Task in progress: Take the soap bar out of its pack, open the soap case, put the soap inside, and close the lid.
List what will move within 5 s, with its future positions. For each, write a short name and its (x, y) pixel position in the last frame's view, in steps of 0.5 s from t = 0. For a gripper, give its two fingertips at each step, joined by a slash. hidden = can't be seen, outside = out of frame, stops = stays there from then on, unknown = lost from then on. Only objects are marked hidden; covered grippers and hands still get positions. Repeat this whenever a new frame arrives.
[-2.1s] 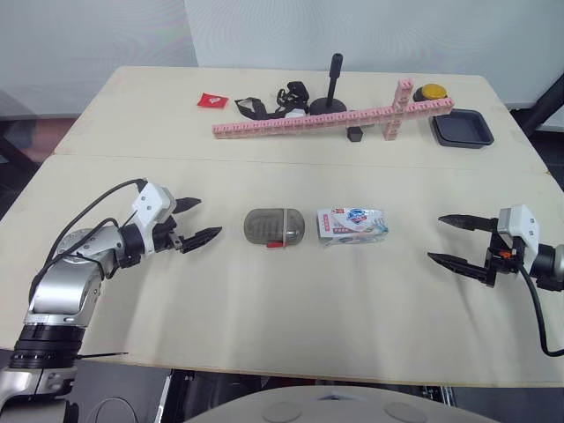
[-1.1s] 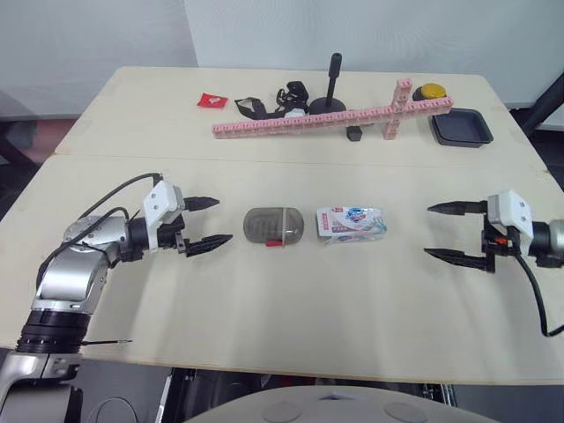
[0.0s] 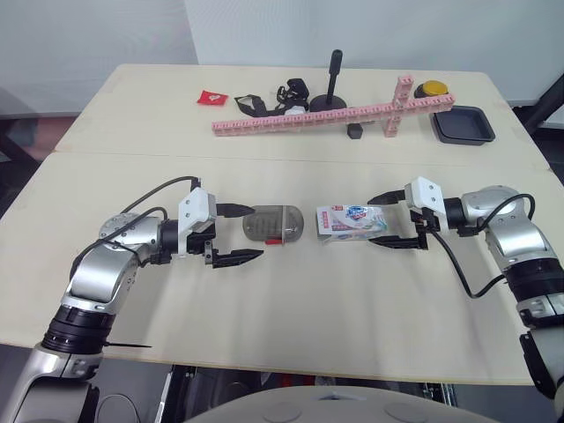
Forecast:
white printed soap pack: (352, 225) (345, 223) (346, 226) (360, 219) (374, 212) (383, 213) (404, 214) (459, 197) (496, 177) (480, 185) (475, 193)
green soap bar: hidden hidden (344, 228) (356, 223) (369, 217) (367, 222) (360, 228) stops
right gripper: (367, 203)/(368, 240) (371, 213)/(367, 223) (374, 215)/(370, 224) (389, 207)/(385, 216) (404, 200)/(400, 208) (413, 198)/(410, 208) (437, 198)/(433, 208) (492, 193)/(487, 201) (519, 189)/(515, 194) (501, 191)/(491, 200) (500, 184)/(472, 198)

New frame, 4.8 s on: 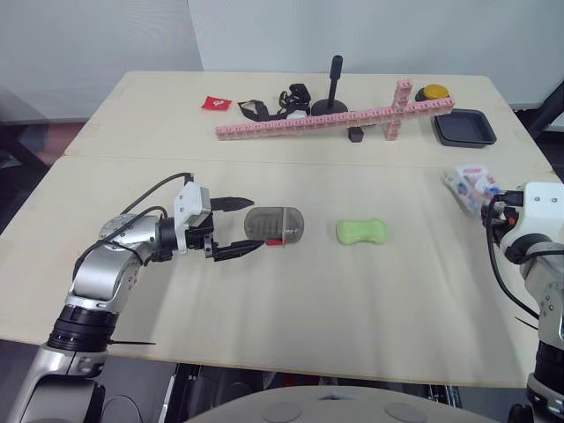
white printed soap pack: (473, 190) (477, 197) (477, 197) (477, 197) (479, 197) (479, 197) (479, 197) (479, 197) (485, 199) stops
translucent grey soap case with red tab: (265, 226) (265, 226) (265, 226) (265, 226) (267, 225) (267, 225) (271, 222) (281, 223) (289, 225) (294, 226) (295, 227)
translucent domed soap case lid: (294, 226) (294, 226) (294, 226) (294, 226) (296, 225) (296, 225) (299, 220) (311, 222) (323, 224) (327, 226) (329, 227)
grey slotted soap tray: (271, 227) (271, 227) (271, 227) (271, 227) (273, 226) (273, 226) (277, 223) (288, 224) (297, 226) (302, 226) (303, 228)
left gripper: (255, 203)/(265, 241) (254, 203)/(264, 241) (256, 204)/(262, 242) (258, 206)/(260, 243) (261, 206)/(264, 243) (265, 205)/(268, 241) (266, 205)/(271, 239) (278, 203)/(280, 241) (289, 203)/(289, 245) (294, 204)/(294, 247) (295, 205)/(295, 248)
right gripper: (497, 192)/(481, 208) (504, 171)/(457, 183) (454, 200)/(427, 228) (403, 229)/(396, 273) (397, 231)/(389, 272) (403, 234)/(394, 276) (404, 235)/(394, 277) (381, 226)/(374, 259) (352, 227)/(343, 243) (328, 227)/(326, 232) (321, 223)/(325, 228)

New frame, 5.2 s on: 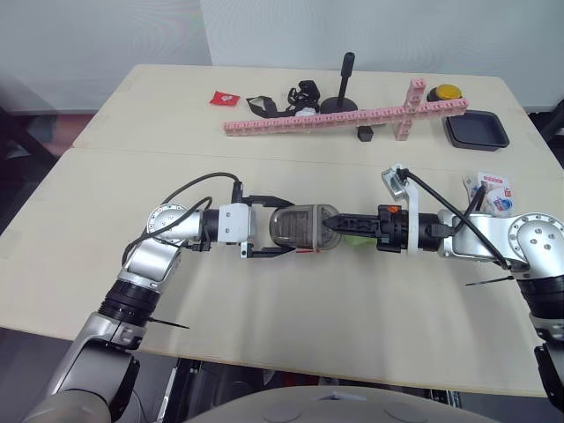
translucent grey soap case with red tab: (295, 227) (296, 229) (296, 231) (292, 233) (291, 234) (291, 234) (289, 234) (288, 232) (283, 229) (282, 225) (286, 219)
translucent domed soap case lid: (330, 227) (333, 232) (337, 237) (387, 235) (448, 235) (442, 234) (424, 234) (424, 234) (415, 228) stops
grey slotted soap tray: (303, 228) (303, 230) (303, 232) (298, 233) (297, 234) (297, 234) (295, 234) (294, 233) (290, 230) (289, 227) (294, 222)
left gripper: (295, 205)/(295, 249) (295, 207)/(295, 250) (294, 209)/(295, 252) (290, 212)/(291, 254) (289, 212)/(290, 255) (289, 212)/(290, 255) (287, 212)/(288, 256) (286, 211)/(287, 253) (282, 209)/(282, 249) (281, 205)/(279, 244) (284, 199)/(282, 236)
right gripper: (322, 222)/(325, 228) (326, 227)/(330, 233) (331, 232)/(336, 238) (380, 230)/(384, 235) (436, 229)/(441, 234) (432, 229)/(436, 234) (425, 229)/(432, 234) (403, 216)/(396, 248) (392, 247)/(379, 289) (387, 258)/(372, 302) (389, 260)/(373, 304)

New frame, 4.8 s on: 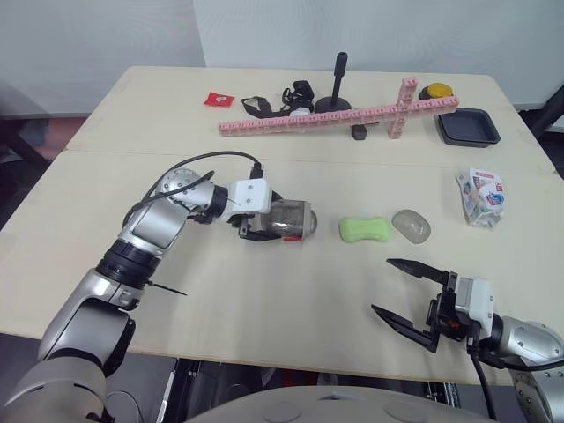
translucent grey soap case with red tab: (285, 219) (287, 219) (286, 221) (267, 222) (262, 223) (260, 224) (257, 225) stops
grey slotted soap tray: (293, 221) (297, 222) (308, 227) (313, 231) (313, 232) stops
left gripper: (284, 199)/(282, 236) (285, 199)/(281, 236) (284, 201)/(280, 237) (267, 203)/(262, 239) (262, 203)/(257, 239) (260, 203)/(255, 241) (244, 211)/(246, 250) (224, 221)/(236, 261) (226, 229)/(238, 271) (229, 237)/(241, 281) (231, 242)/(243, 288)
right gripper: (386, 260)/(370, 305) (392, 259)/(376, 302) (395, 259)/(379, 301) (396, 259)/(380, 300) (394, 256)/(379, 298) (394, 261)/(380, 303) (377, 236)/(371, 278) (357, 204)/(359, 245) (354, 208)/(357, 245) (352, 211)/(355, 245) (351, 215)/(354, 244)

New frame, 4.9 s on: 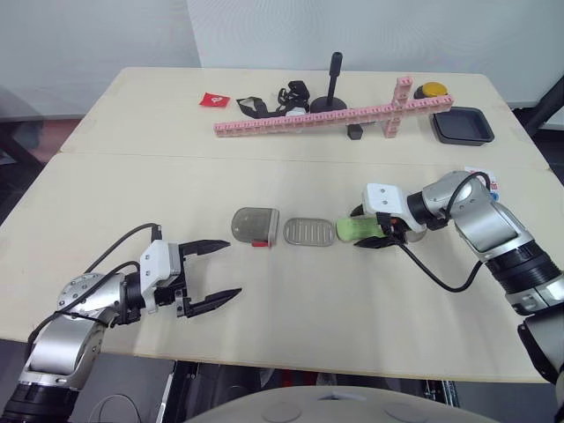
green soap bar: (361, 228) (361, 228) (310, 229) (308, 226) (308, 231) stops
left gripper: (231, 243)/(242, 289) (232, 238)/(244, 283) (227, 230)/(241, 271) (228, 227)/(244, 269) (229, 227)/(245, 269) (228, 219)/(241, 259) (240, 199)/(244, 240) (250, 202)/(249, 241) (261, 205)/(255, 241) stops
right gripper: (350, 214)/(353, 245) (353, 218)/(356, 241) (304, 219)/(303, 242) (301, 216)/(300, 240) (305, 209)/(301, 248) (342, 219)/(332, 256) (366, 246)/(353, 288) (366, 254)/(352, 298) (367, 262)/(351, 308) stops

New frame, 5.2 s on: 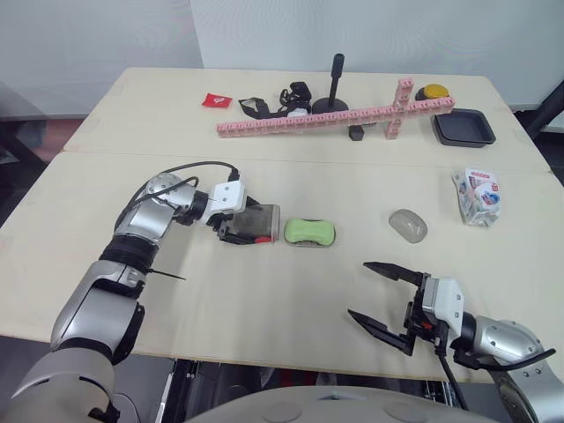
green soap bar: (309, 232) (307, 232) (307, 232) (307, 232) (307, 232) (307, 232) (309, 233) (319, 238) (317, 243) (312, 239) (299, 234)
translucent grey soap case with red tab: (256, 223) (246, 226) (248, 244) (254, 251) (254, 251) (254, 251) (254, 250) (257, 244) (266, 240) (269, 239) (277, 234)
grey slotted soap tray: (309, 234) (307, 234) (307, 234) (307, 234) (307, 234) (307, 234) (309, 235) (319, 241) (317, 246) (312, 241) (299, 236)
left gripper: (261, 204)/(256, 241) (251, 207)/(245, 244) (255, 223)/(246, 265) (261, 231)/(250, 273) (261, 231)/(250, 273) (261, 231)/(250, 273) (261, 230)/(251, 272) (262, 224)/(255, 265) (270, 220)/(263, 261) (274, 219)/(268, 260) (282, 213)/(277, 256)
right gripper: (362, 263)/(347, 309) (360, 251)/(351, 301) (333, 207)/(330, 249) (311, 207)/(308, 244) (312, 213)/(308, 249) (311, 217)/(308, 249) (313, 219)/(311, 249) (322, 223)/(322, 255) (320, 228)/(320, 261) (314, 224)/(313, 256) (307, 215)/(306, 256)

